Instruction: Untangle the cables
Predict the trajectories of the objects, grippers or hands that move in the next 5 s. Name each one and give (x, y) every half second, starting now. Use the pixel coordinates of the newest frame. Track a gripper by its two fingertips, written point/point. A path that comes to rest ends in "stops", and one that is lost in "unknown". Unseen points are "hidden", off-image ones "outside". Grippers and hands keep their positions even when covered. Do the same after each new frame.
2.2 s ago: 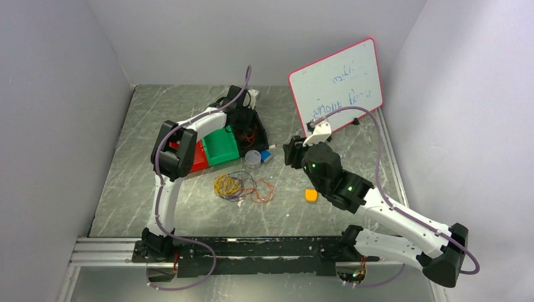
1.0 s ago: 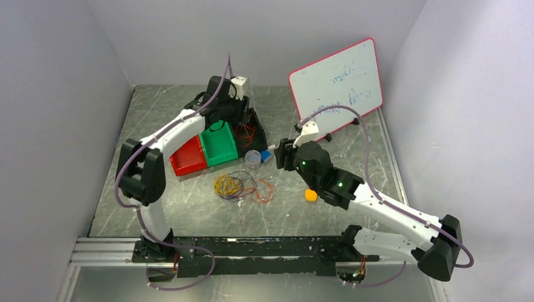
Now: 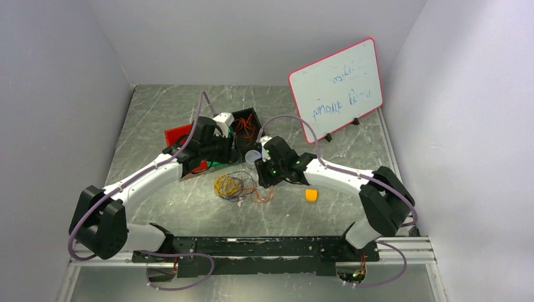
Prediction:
orange cable: (260, 191) (260, 192) (264, 179) (263, 177) (264, 170) (264, 173) (264, 153) (264, 124) (264, 96) (257, 80) (250, 74)
robot's left gripper: (233, 155)/(242, 157) (236, 155)/(245, 157) (249, 152)/(256, 157) (253, 154)/(257, 161) (258, 164)/(258, 164) (259, 160)/(259, 160) (263, 145)/(263, 145) (270, 111)/(270, 111) (269, 65)/(269, 65) (257, 46)/(257, 46) (255, 45)/(255, 45)
robot's right gripper: (260, 183)/(267, 179) (267, 181)/(267, 181) (274, 163)/(275, 163) (269, 161)/(269, 161) (269, 157)/(269, 156) (270, 158)/(275, 155) (268, 159)/(277, 155) (263, 155)/(273, 151) (268, 169)/(277, 166) (268, 172)/(280, 166) (240, 170)/(249, 160)

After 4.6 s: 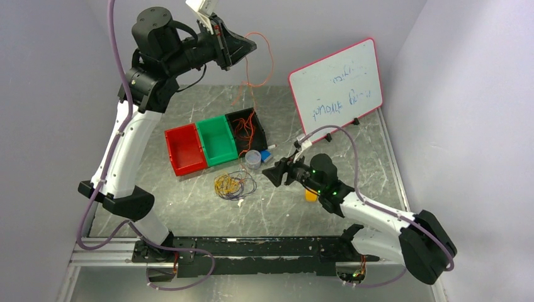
orange cable: (255, 75) (249, 73) (242, 72) (247, 93) (247, 110) (252, 118) (253, 122) (252, 125) (249, 128) stops
robot's left gripper: (257, 45)/(257, 45) (254, 44)/(254, 44) (242, 37)/(242, 37) (237, 58)/(237, 58) (237, 83)/(237, 83) (244, 97)/(244, 97) (252, 99)/(252, 99) (248, 104)/(248, 104) (236, 110)/(236, 110) (226, 112)/(226, 112) (229, 114)/(229, 114)
robot's right gripper: (263, 171)/(274, 163) (236, 168)/(243, 161) (242, 174)/(243, 174) (250, 165)/(250, 165) (261, 176)/(261, 176) (266, 141)/(266, 141) (270, 139)/(270, 139) (271, 139)/(271, 139) (267, 141)/(267, 141) (263, 139)/(263, 139) (245, 121)/(245, 121)

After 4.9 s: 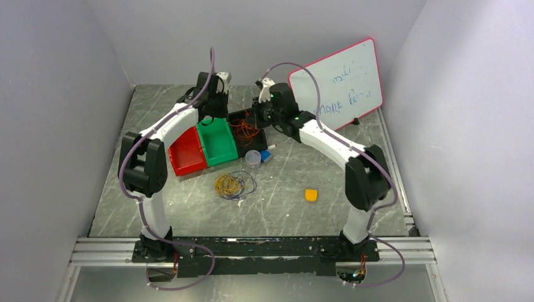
robot's left gripper: (229, 114)/(229, 114) (226, 113)/(226, 113) (228, 114)/(228, 114) (228, 114)/(228, 114) (235, 116)/(235, 116) (247, 122)/(248, 122) (246, 132)/(247, 133) (240, 118)/(251, 122) (228, 110)/(241, 114) (202, 111)/(215, 113) (199, 109)/(211, 110)
robot's right gripper: (245, 121)/(246, 121) (240, 129)/(240, 129) (242, 131)/(242, 131) (245, 134)/(250, 132) (255, 137)/(269, 131) (268, 150)/(281, 145) (271, 154)/(283, 149) (270, 154)/(283, 150) (263, 152)/(275, 147) (235, 144)/(247, 137) (234, 145)/(240, 141)

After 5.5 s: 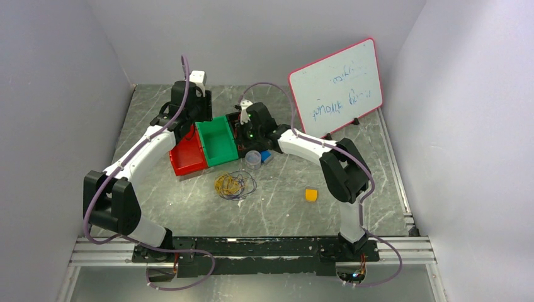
robot's left gripper: (199, 109)/(211, 110) (199, 109)/(211, 110) (199, 109)/(211, 110) (200, 109)/(211, 110) (199, 109)/(211, 110) (199, 109)/(211, 110) (199, 109)/(210, 110) (199, 109)/(210, 110) (198, 109)/(211, 110) (197, 108)/(210, 109) (204, 125)/(216, 126)
robot's right gripper: (236, 142)/(236, 142) (242, 136)/(242, 136) (239, 135)/(240, 135) (239, 136)/(243, 134) (239, 117)/(248, 113) (238, 118)/(244, 116) (241, 125)/(241, 125) (243, 134)/(243, 134) (241, 132)/(245, 130) (241, 121)/(251, 116) (256, 145)/(266, 140)

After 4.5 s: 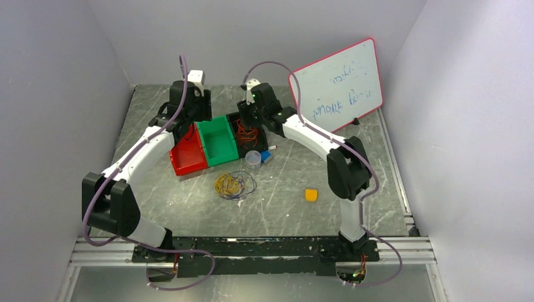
dark purple cable: (237, 187) (237, 187) (237, 187) (238, 187) (247, 191) (250, 192) (250, 193) (250, 193) (250, 194) (251, 192) (254, 186)
yellow cable: (227, 186) (227, 186) (228, 186) (230, 186) (242, 190) stops
dark purple cable: (241, 184) (241, 184) (241, 184) (241, 184) (248, 188) stops
robot's left gripper: (197, 108)/(210, 109) (207, 131)/(218, 131) (221, 175)/(232, 176) (217, 187)/(228, 187) (238, 191)/(240, 192) (239, 194)/(241, 194) (237, 194)/(239, 194) stops
robot's right gripper: (242, 121)/(252, 117) (256, 148)/(266, 143) (250, 180)/(259, 176) (243, 180)/(253, 179) (253, 180)/(262, 180) (262, 187)/(269, 187) (255, 184)/(264, 181) (245, 185)/(251, 179) (242, 186)/(246, 181) (247, 184)/(247, 184) (256, 165)/(256, 165)

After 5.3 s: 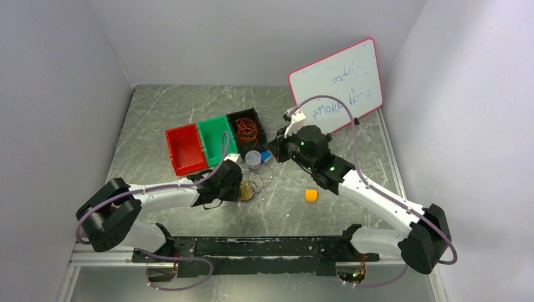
dark purple cable: (258, 177) (276, 145) (313, 114) (315, 115) (314, 114) (273, 130) (259, 137) (253, 137) (251, 138) (227, 127) (198, 123)
robot's left gripper: (234, 194)/(240, 194) (236, 192)/(241, 193) (237, 191)/(242, 192) (235, 191)/(243, 191) (227, 172)/(243, 174) (222, 145)/(240, 152) (230, 127)/(247, 141) (239, 127)/(253, 140) (249, 134)/(249, 134) (217, 115)/(217, 115) (184, 114)/(184, 114)
robot's right gripper: (267, 144)/(267, 143) (291, 108)/(291, 108) (328, 86)/(329, 86) (354, 74)/(354, 74) (313, 83)/(313, 83) (277, 98)/(277, 98) (257, 107)/(257, 107) (255, 114)/(255, 114) (257, 116)/(257, 116) (258, 123)/(267, 113) (259, 126)/(270, 116)

